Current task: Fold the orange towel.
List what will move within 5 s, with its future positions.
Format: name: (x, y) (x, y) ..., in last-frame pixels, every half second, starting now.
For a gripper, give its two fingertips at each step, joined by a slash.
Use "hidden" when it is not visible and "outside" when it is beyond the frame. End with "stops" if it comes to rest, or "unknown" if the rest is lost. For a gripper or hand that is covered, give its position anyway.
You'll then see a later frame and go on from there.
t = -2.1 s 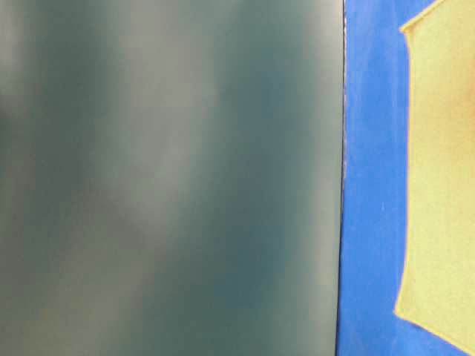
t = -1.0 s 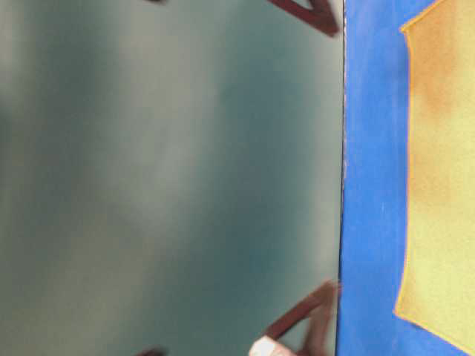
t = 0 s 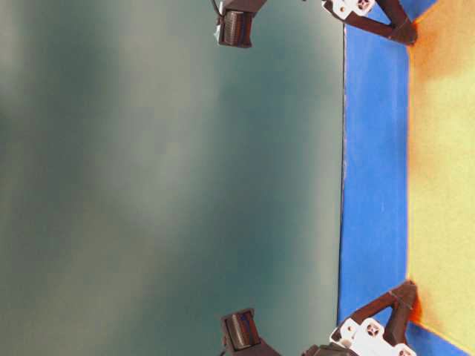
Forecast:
orange towel: (445, 177) (443, 172) (429, 172) (448, 160) hidden hidden hidden hidden hidden hidden hidden
left gripper: (415, 286)/(411, 282) (403, 280)/(399, 275) (378, 285)/(373, 280) (440, 344)/(436, 336) outside outside outside outside outside outside outside
right gripper: (416, 39)/(412, 44) (394, 44)/(390, 48) (378, 32)/(373, 36) outside outside outside outside outside outside outside outside

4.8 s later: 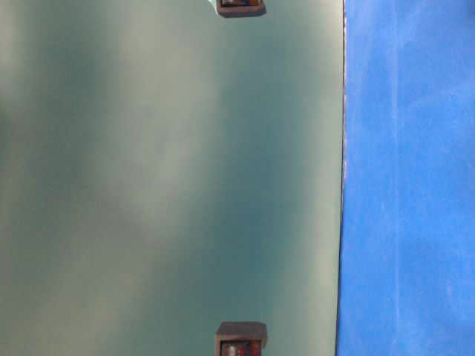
orange towel: hidden (471, 315) (423, 186) (400, 178) (380, 148) (391, 104) (399, 61) (408, 57) (427, 84) (430, 103) (429, 116)
left gripper: outside outside (366, 347)/(361, 338) (312, 335)/(307, 326) (290, 284)/(283, 275) (320, 141)/(312, 131) (327, 30)/(312, 25) (374, 50)/(362, 46) (459, 133)/(457, 123) (474, 199)/(474, 168) (474, 261)/(465, 220)
right gripper: outside outside outside outside (290, 22)/(286, 28) (280, 81)/(276, 86) (278, 95)/(274, 99) (298, 95)/(294, 100) (327, 119)/(323, 124) (338, 137)/(334, 142) (343, 138)/(338, 142)

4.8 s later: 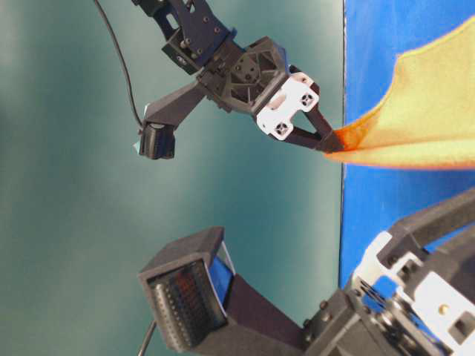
orange towel: (429, 113) (429, 120) (432, 125) (434, 126) (434, 126) (434, 126) (434, 126) (436, 126) (436, 126) (425, 126) (415, 126)
left gripper: (474, 234)/(474, 189) (474, 298)/(453, 261) outside outside (263, 351)/(255, 350) (298, 290)/(290, 288) (358, 184)/(349, 180) (406, 179)/(398, 174) (399, 188)/(395, 184) (378, 190)/(373, 186) (356, 192)/(351, 187)
right gripper: (342, 147)/(338, 151) (343, 125)/(339, 131) (330, 62)/(325, 68) (295, 11)/(289, 15) (274, 3)/(267, 7) (311, 26)/(304, 32) (378, 66)/(372, 72) (408, 86)/(403, 92) (405, 85)/(401, 89) (377, 83)/(373, 88) (349, 81)/(344, 87)

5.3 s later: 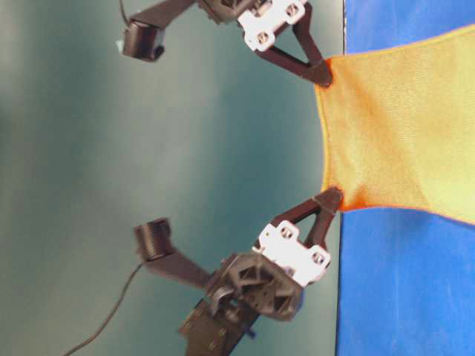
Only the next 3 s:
orange towel: (408, 126) (424, 123) (448, 125) (460, 125) stops
left gripper: (342, 194)/(337, 188) (402, 211)/(396, 205) (456, 234)/(454, 225) (474, 253)/(474, 232) (474, 269)/(474, 228) (474, 293)/(438, 254) outside
right gripper: (331, 80)/(327, 86) (376, 54)/(371, 61) (444, 38)/(442, 44) (474, 26)/(474, 36) (474, 15)/(474, 29) (456, 6)/(430, 20) outside

